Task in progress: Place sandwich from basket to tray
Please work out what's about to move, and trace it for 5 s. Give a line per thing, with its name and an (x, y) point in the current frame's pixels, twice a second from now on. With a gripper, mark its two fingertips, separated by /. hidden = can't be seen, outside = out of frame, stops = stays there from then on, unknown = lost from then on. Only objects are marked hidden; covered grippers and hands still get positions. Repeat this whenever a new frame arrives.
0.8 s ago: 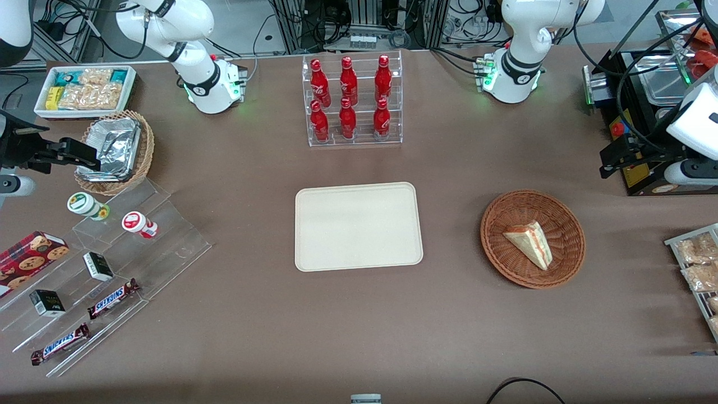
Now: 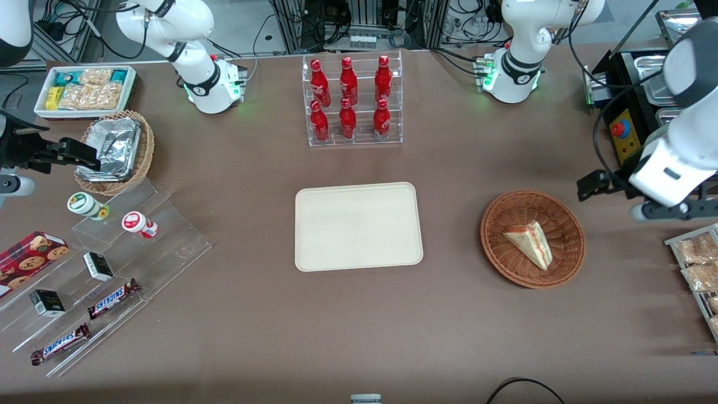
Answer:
wedge sandwich: (531, 242) (531, 242) (531, 242) (531, 242) (531, 242) (531, 242) (533, 246) (532, 243) (483, 237) (409, 232) (363, 228)
gripper: (582, 196)/(626, 194) (561, 220)/(599, 214) (544, 237)/(573, 224) (528, 237)/(554, 223) (521, 237)/(546, 224) (519, 241)/(542, 228) (526, 241)/(534, 236) (541, 233)/(545, 230) (483, 224)/(488, 222) (399, 215)/(404, 214) (355, 213)/(360, 213)

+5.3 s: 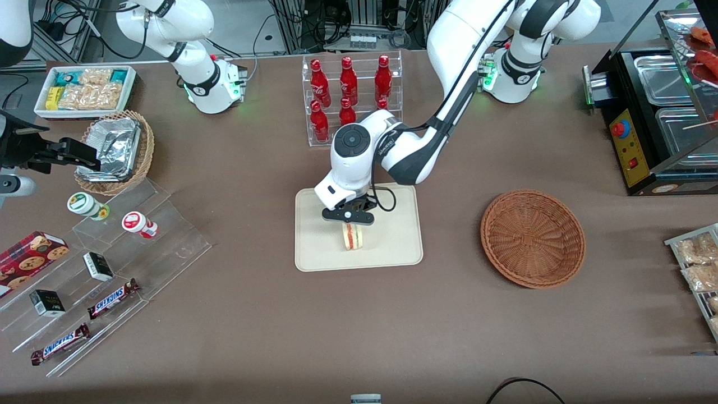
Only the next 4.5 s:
gripper: (349, 213)/(354, 213) (354, 215)/(359, 216) (349, 210)/(356, 211) (338, 212)/(366, 215) (365, 227)/(400, 222) (467, 228)/(505, 216) (548, 201)/(589, 193) (583, 194)/(628, 193) (606, 189)/(654, 189) (624, 168)/(674, 169)

